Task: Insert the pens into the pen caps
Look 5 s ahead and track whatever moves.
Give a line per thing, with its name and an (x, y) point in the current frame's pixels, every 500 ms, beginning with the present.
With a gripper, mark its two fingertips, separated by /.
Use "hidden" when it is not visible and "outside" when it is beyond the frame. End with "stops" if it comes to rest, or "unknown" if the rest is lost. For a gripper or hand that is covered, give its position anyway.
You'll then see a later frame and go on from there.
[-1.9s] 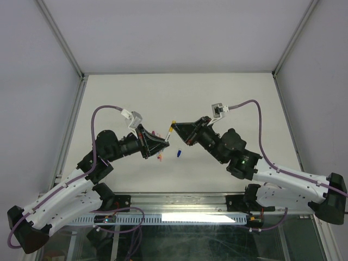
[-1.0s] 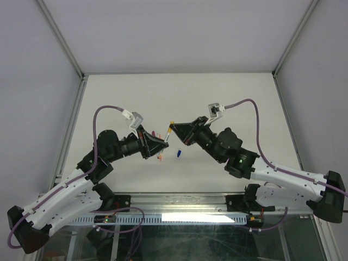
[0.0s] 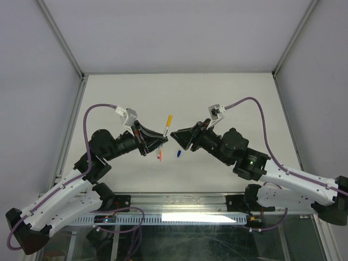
white marker pen: (164, 136) (164, 136) (164, 136) (164, 132) (164, 131) (164, 132) (162, 120) (163, 121) (163, 122) (181, 112) (202, 133)
yellow pen cap: (169, 120) (169, 121) (169, 122) (171, 116) (173, 115) (172, 117) (168, 105) (169, 107) (169, 108) (186, 97) (203, 118)
robot's left gripper: (167, 136)/(168, 138) (167, 137)/(168, 138) (167, 137)/(168, 138) (166, 129)/(167, 130) (167, 127)/(169, 129) (167, 130)/(168, 131) (165, 118)/(166, 120) (166, 122)/(167, 124) (167, 123)/(167, 125) (163, 119)/(170, 130) (155, 128)/(169, 133)
robot's right gripper: (172, 133)/(177, 130) (169, 113)/(178, 111) (167, 117)/(170, 116) (169, 111)/(169, 111) (170, 112)/(170, 112) (170, 114)/(170, 114) (169, 114)/(177, 111) (167, 115)/(175, 112) (161, 117)/(163, 116) (180, 106)/(181, 106) (202, 129)/(203, 129)

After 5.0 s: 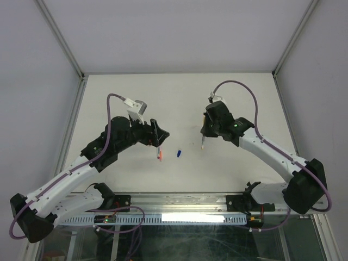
white marker pen: (204, 134) (206, 148) stops
yellow pen cap: (204, 120) hidden hidden (205, 138) hidden hidden hidden hidden hidden hidden hidden
orange highlighter pen: (160, 148) (160, 148) (160, 148) (160, 148) (160, 148) (160, 148) (160, 148) (161, 148) (163, 147) (165, 141) (168, 134)
robot's left gripper: (154, 128)/(169, 133) (148, 130)/(165, 133) (147, 133)/(163, 136) (141, 131)/(157, 132) (132, 133)/(148, 132) (132, 133)/(147, 132) (132, 133)/(147, 132) (132, 133)/(147, 132) (132, 133)/(147, 132) (132, 133)/(147, 132) (140, 130)/(153, 131)
robot's right gripper: (203, 131)/(203, 131) (206, 143)/(208, 143) (205, 144)/(209, 144) (205, 135)/(211, 135) (170, 137)/(175, 136) (161, 145)/(165, 144) (161, 147)/(165, 146) (160, 146)/(163, 145) (163, 145)/(164, 145) (171, 143)/(172, 143) (173, 138)/(173, 138)

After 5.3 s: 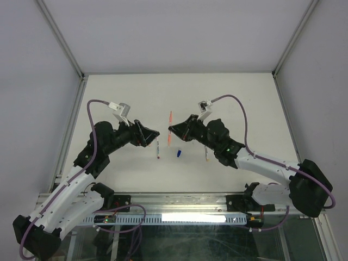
orange highlighter pen: (170, 129) (166, 123) (162, 122) (160, 122) (156, 123) (153, 124) (152, 127) (152, 129) (148, 129) stops
robot's left gripper: (148, 129)/(159, 132) (157, 127)/(164, 131) (161, 125)/(166, 128) (163, 125)/(164, 125) (160, 124)/(161, 124) (154, 127)/(155, 127) (155, 131)/(155, 131) (153, 133)/(154, 133) (151, 132)/(152, 133) stops
robot's right gripper: (169, 127)/(170, 127) (166, 119)/(166, 119) (160, 121)/(161, 121) (160, 121)/(160, 121) (171, 115)/(176, 115) (189, 116)/(195, 115) (190, 113)/(196, 109) (191, 121)/(192, 114) (192, 129)/(192, 123) (193, 129)/(193, 124) (193, 127)/(193, 126)

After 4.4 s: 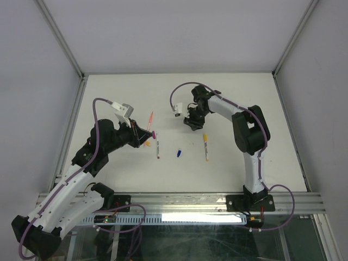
orange highlighter pen: (148, 129) (147, 128) (146, 127) (145, 126) (147, 125) (155, 126) (162, 127) stops
clear pen cap: hidden hidden hidden hidden hidden (178, 113) (175, 101) (171, 101) (170, 103) (169, 105) (168, 106)
robot's left gripper: (151, 133)/(152, 133) (150, 132)/(151, 133) (150, 132)/(151, 132) (148, 129)/(149, 129) (148, 126)/(149, 127) (162, 129)/(163, 129) (165, 130)/(166, 130) stops
robot's right gripper: (193, 130)/(193, 124) (193, 128)/(193, 126) (191, 127)/(191, 126) (184, 126)/(184, 126) (179, 128)/(179, 128) (180, 107)/(181, 107) (176, 96)/(176, 96) (172, 97)/(172, 97) (171, 99)/(171, 99) (169, 101)/(170, 101) (169, 101)/(169, 101)

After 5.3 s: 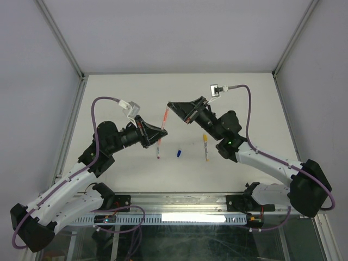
orange highlighter pen: (163, 128) (163, 127) (162, 127) (162, 127) (160, 124) (160, 123) (161, 124) (161, 124) (161, 125) (161, 125) (158, 109)
clear pen cap: (167, 107) (166, 108) (166, 109) (165, 109) (162, 105) (163, 105) (164, 106) (165, 107) (166, 108) (167, 107) (162, 88)
robot's left gripper: (166, 131)/(167, 132) (166, 131)/(167, 131) (166, 130)/(166, 131) (166, 133)/(166, 133) (163, 126)/(164, 126) (163, 126)/(164, 127) (165, 128)/(166, 128) (165, 128)/(166, 128) (164, 125)/(165, 126) (164, 129)/(164, 130) (162, 111)/(163, 112)
robot's right gripper: (168, 103)/(169, 103) (167, 104)/(167, 104) (166, 107)/(167, 107) (166, 112)/(167, 112) (165, 120)/(166, 119) (162, 103)/(169, 102) (161, 105)/(166, 104) (163, 104)/(163, 104) (164, 104)/(164, 104) (165, 109)/(165, 109) (162, 96)/(166, 94)

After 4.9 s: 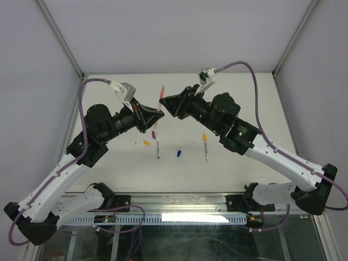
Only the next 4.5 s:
orange highlighter pen: (159, 109) (156, 108) (154, 107) (158, 108) (162, 109) (181, 123) (193, 139) (197, 149) stops
clear pen cap: (163, 89) (158, 87) (156, 86) (159, 88) (164, 89) (182, 105) hidden hidden hidden hidden
robot's left gripper: (163, 112)/(164, 113) (160, 110)/(161, 111) (159, 109)/(160, 110) (162, 111)/(163, 112) (161, 112)/(166, 115) (155, 117)/(164, 120) (149, 127)/(161, 130) (142, 127)/(155, 128) (130, 121)/(144, 120) (131, 125)/(145, 123)
robot's right gripper: (162, 98)/(166, 97) (157, 97)/(162, 95) (159, 106)/(164, 104) (156, 104)/(160, 102) (159, 105)/(159, 105) (182, 114)/(183, 114) (194, 139)/(195, 139) (198, 146)/(199, 146) stops

